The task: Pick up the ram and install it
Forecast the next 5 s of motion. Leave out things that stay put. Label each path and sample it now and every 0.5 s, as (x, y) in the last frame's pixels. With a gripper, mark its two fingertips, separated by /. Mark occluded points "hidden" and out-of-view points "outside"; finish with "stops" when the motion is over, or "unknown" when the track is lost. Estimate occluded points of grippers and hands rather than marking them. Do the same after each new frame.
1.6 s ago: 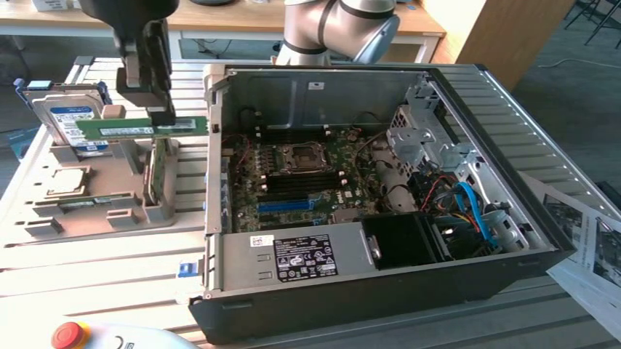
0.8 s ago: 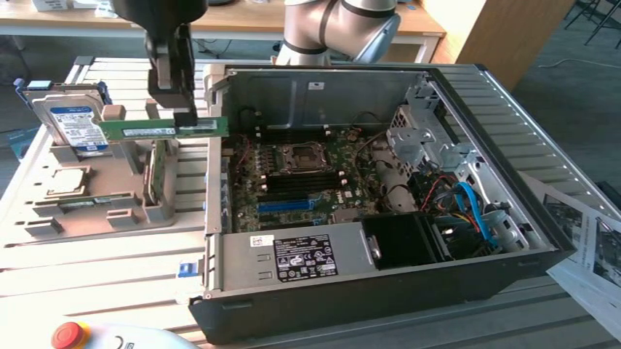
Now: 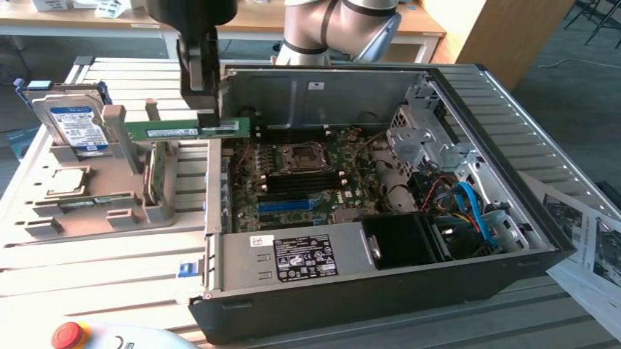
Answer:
green RAM stick: (187, 129) (203, 129) (218, 129) (235, 129) (246, 129) (248, 129) (249, 128) (250, 128) (250, 128) (260, 128) (272, 129)
gripper: (208, 125)/(208, 126) (223, 126)/(223, 127) (239, 126)/(239, 127) (255, 125)/(255, 126) (266, 125)/(266, 126) (266, 125)/(266, 126) (267, 124)/(267, 125) (268, 124)/(268, 125) (268, 124)/(268, 125) (276, 124)/(277, 125) (291, 125)/(291, 126)

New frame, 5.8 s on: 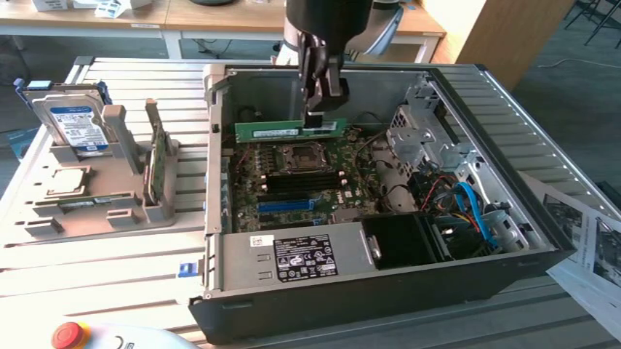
green RAM stick: (291, 130) (301, 131) (311, 132) (320, 132) (321, 132) (322, 132) (324, 130) (327, 127) (329, 125) stops
gripper: (309, 126)/(310, 127) (321, 126)/(321, 127) (331, 127)/(332, 128) (340, 127)/(341, 128) (341, 127)/(341, 128) (342, 126)/(342, 127) (344, 124)/(344, 125) (346, 121)/(346, 122) (348, 119)/(349, 120) stops

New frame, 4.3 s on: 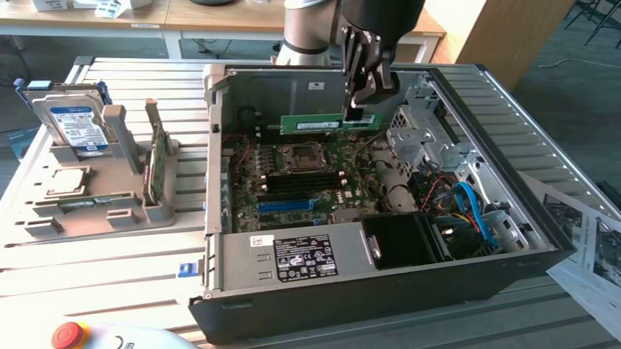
green RAM stick: (331, 123) (331, 123) (332, 122) (331, 120) (329, 116) (327, 113) (327, 110) (326, 107) stops
gripper: (350, 118)/(350, 119) (350, 117)/(351, 118) (350, 117)/(351, 117) (349, 114)/(349, 115) (347, 110)/(347, 111) (345, 107)/(345, 107) (344, 104)/(344, 105) (342, 101)/(343, 102) stops

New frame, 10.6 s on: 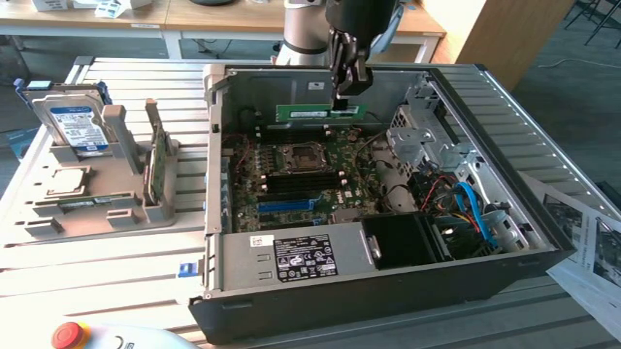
green RAM stick: (320, 113) (320, 117) (319, 121) (318, 124) (316, 128) (315, 131) (314, 135) (314, 137) (314, 140) (314, 142) (313, 145)
gripper: (336, 108)/(336, 109) (335, 112)/(335, 113) (333, 116)/(333, 117) (332, 120)/(332, 120) (330, 124)/(331, 125) (329, 127)/(330, 128) (329, 131)/(329, 131) (328, 133)/(328, 134) (327, 136)/(328, 137) stops

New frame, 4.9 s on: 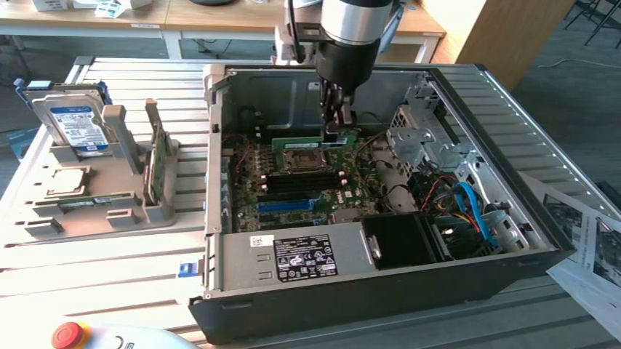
green RAM stick: (313, 144) (313, 147) (312, 149) (311, 151) (311, 153) (311, 156) (311, 158) (310, 159) (310, 161) stops
gripper: (326, 140)/(327, 141) (326, 142)/(326, 143) (326, 144)/(326, 145) (325, 147)/(325, 148) (325, 149)/(325, 150) (324, 151)/(324, 152) (324, 153)/(324, 154) (323, 155)/(323, 156) (322, 157)/(323, 158) stops

